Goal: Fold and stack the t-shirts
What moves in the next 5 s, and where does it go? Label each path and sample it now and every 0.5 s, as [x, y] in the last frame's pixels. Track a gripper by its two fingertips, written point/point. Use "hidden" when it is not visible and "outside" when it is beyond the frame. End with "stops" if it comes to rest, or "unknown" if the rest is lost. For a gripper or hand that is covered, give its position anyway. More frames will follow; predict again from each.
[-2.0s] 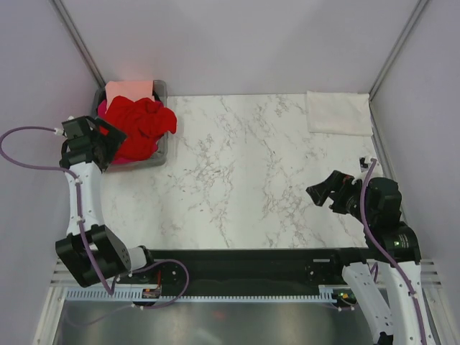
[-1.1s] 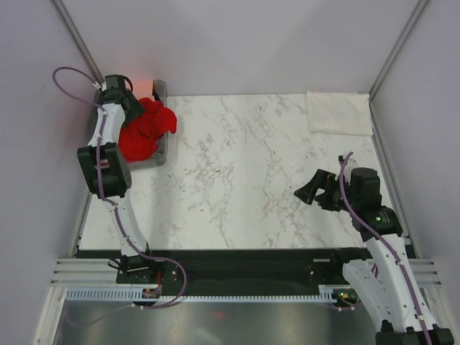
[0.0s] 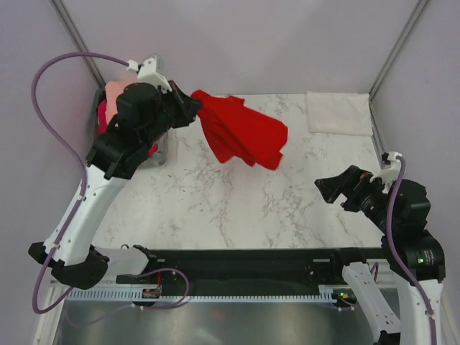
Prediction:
red t-shirt: [241, 130] [239, 192] [239, 205] [239, 205] [239, 205] [238, 204] [237, 201] [271, 191] [283, 202] stops
robot's left gripper: [200, 102]/[200, 102] [205, 179]/[226, 177] [195, 207]/[214, 205] [185, 210]/[204, 207] [170, 211]/[189, 206] [168, 211]/[188, 207] [168, 211]/[188, 207] [170, 211]/[189, 207] [193, 223]/[211, 222] [222, 235]/[237, 236] [236, 236]/[238, 236]
robot's right gripper: [318, 180]/[339, 185] [309, 197]/[330, 205] [285, 202]/[306, 209] [233, 241]/[256, 236] [232, 240]/[243, 239] [224, 239]/[236, 236] [236, 180]/[236, 180] [327, 162]/[354, 174] [284, 216]/[307, 221] [286, 223]/[302, 229] [297, 224]/[301, 225]

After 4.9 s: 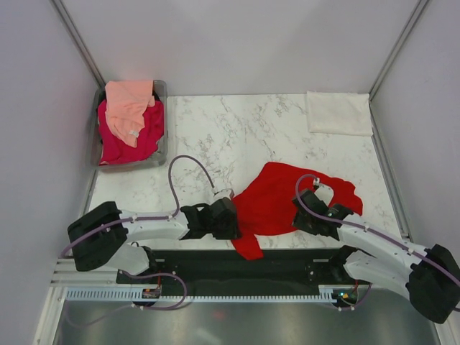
red t-shirt: [286, 203] [278, 202] [260, 203] [239, 201] stops
robot's left gripper: [234, 235]/[241, 235] [231, 220]/[231, 220] [215, 187]/[215, 187] [176, 193]/[198, 189] [172, 209]/[187, 205] [174, 225]/[185, 221] [175, 225]/[184, 221] [182, 222]/[182, 222] [184, 207]/[184, 207] [182, 211]/[182, 211] [182, 212]/[182, 212]
robot's right gripper: [294, 223]/[304, 226] [303, 208]/[303, 208] [307, 165]/[307, 165] [306, 156]/[321, 160] [286, 220]/[298, 222] [277, 217]/[288, 219] [277, 219]/[289, 221] [278, 221]/[289, 223] [279, 223]/[289, 224] [273, 227]/[284, 229] [277, 228]/[277, 228]

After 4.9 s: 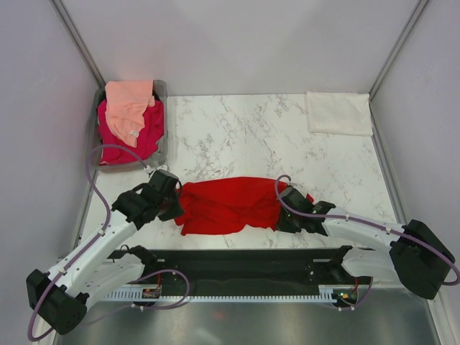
red t-shirt: [239, 203] [239, 203] [239, 203] [239, 203] [239, 203] [240, 195] [266, 195] [257, 196] [241, 198] [242, 200] [243, 201]
robot's left gripper: [182, 212]/[182, 212] [181, 211]/[181, 211] [181, 210]/[181, 210] [182, 210]/[182, 210] [182, 211]/[182, 211] [166, 174]/[166, 174] [105, 163]/[105, 163] [56, 150]/[56, 150] [174, 101]/[174, 101] [164, 147]/[185, 140] [176, 182]/[195, 175]
robot's right gripper: [276, 228]/[277, 228] [284, 226]/[284, 226] [280, 227]/[296, 230] [276, 231]/[290, 233] [282, 228]/[282, 228] [310, 160]/[310, 160] [425, 140]/[425, 140] outside [306, 63]/[306, 63] [286, 129]/[308, 128] [285, 162]/[304, 164]

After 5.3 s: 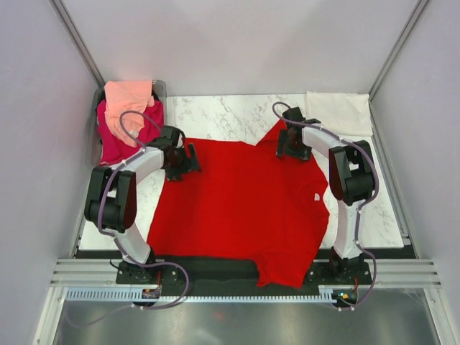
red t-shirt: [243, 201] [250, 180] [251, 174] [251, 174] [251, 174] [251, 174] [252, 173] [251, 165] [250, 153] stops
robot's left gripper: [183, 179]/[201, 172] [194, 156]/[209, 148] [182, 150]/[200, 142] [172, 221]/[186, 210] [167, 235]/[180, 222] [170, 227]/[180, 219] [176, 218]/[176, 218] [176, 199]/[176, 199] [172, 178]/[172, 178] [171, 170]/[180, 164] [165, 191]/[180, 180]
robot's right gripper: [283, 158]/[301, 161] [282, 125]/[298, 128] [299, 121]/[322, 127] [292, 217]/[316, 225] [286, 235]/[309, 243] [286, 239]/[309, 246] [295, 228]/[298, 229] [295, 206]/[295, 206] [302, 167]/[302, 167] [288, 132]/[303, 136] [311, 173]/[328, 181]

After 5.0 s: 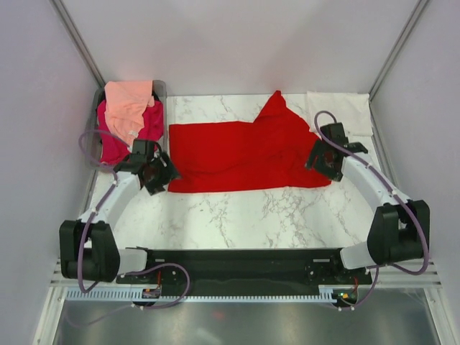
red t-shirt: [250, 151] [250, 151] [250, 151] [253, 155] [254, 182] [255, 185] stops
robot's left gripper: [165, 188]/[180, 177] [169, 197]/[184, 187] [179, 183]/[179, 183] [169, 167]/[169, 167] [174, 210]/[174, 210] [160, 209]/[174, 192] [151, 194]/[170, 183] [150, 192]/[168, 182] [150, 192]/[168, 182] [158, 166]/[175, 157] [180, 140]/[196, 134]
robot's right gripper: [310, 169]/[328, 177] [316, 180]/[329, 188] [321, 177]/[321, 177] [345, 156]/[345, 156] [338, 202]/[343, 207] [337, 185]/[351, 203] [288, 120]/[306, 126] [274, 113]/[289, 116] [280, 115]/[280, 115] [312, 107]/[312, 107] [334, 129]/[334, 129]

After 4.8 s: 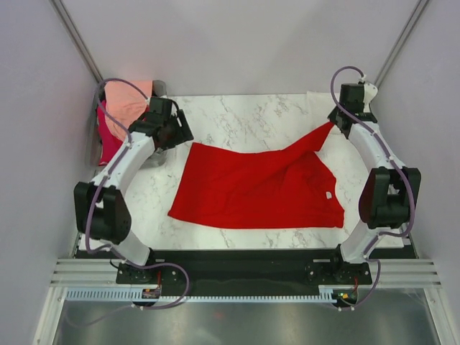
red t-shirt: [259, 186] [257, 188] [257, 188] [257, 188] [257, 188] [256, 186] [254, 188] [253, 194] [256, 197] [256, 197] [255, 193]
robot's left gripper: [175, 145]/[192, 138] [187, 137]/[201, 133] [191, 145]/[203, 141] [193, 145]/[200, 143] [197, 143]/[197, 143] [183, 145]/[183, 145] [169, 155]/[169, 155] [166, 158]/[166, 158] [162, 175]/[167, 173] [161, 180]/[180, 172] [186, 192]/[203, 189]
robot's right gripper: [338, 117]/[338, 117] [324, 135]/[324, 135] [319, 136]/[319, 136] [317, 136]/[317, 136] [313, 139]/[313, 139] [316, 126]/[316, 126] [307, 136]/[307, 136] [319, 170]/[319, 170] [327, 184]/[336, 191] [313, 192]/[329, 204] [297, 189]/[312, 199]

